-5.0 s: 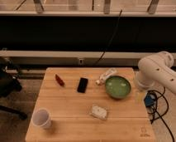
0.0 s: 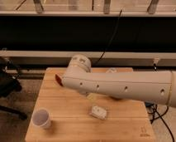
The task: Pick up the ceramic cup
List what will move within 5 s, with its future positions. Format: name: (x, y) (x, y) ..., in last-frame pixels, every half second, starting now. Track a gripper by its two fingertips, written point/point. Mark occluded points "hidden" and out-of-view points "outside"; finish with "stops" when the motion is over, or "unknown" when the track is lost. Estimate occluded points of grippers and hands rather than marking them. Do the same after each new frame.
robot's right gripper: (93, 102)/(78, 85) (87, 105)/(70, 91) (82, 108)/(64, 95) (76, 113)/(58, 102) (75, 116)/(56, 107) (73, 115)/(55, 105) (70, 115)/(51, 107) (65, 119)/(43, 113) (61, 123)/(38, 119) (60, 124)/(37, 121) (62, 124)/(40, 122)

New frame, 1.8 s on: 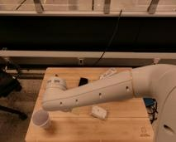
robot's right gripper: (78, 114)/(59, 104) (73, 116)/(54, 106) (72, 114)/(53, 105) (67, 117)/(46, 110) (62, 121)/(39, 117) (61, 124)/(37, 121) (61, 124)/(39, 121) (62, 126)/(41, 123) (59, 126)/(43, 125) (53, 126)/(49, 125) (51, 125)/(49, 125)

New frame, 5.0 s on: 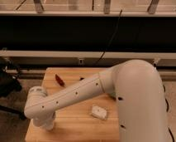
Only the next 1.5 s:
pale translucent cup: (43, 120) (41, 114) (40, 109) (41, 108)
robot's right gripper: (51, 125)/(49, 125) (50, 119)/(49, 118) (50, 113)/(48, 113) (53, 112)/(46, 111)

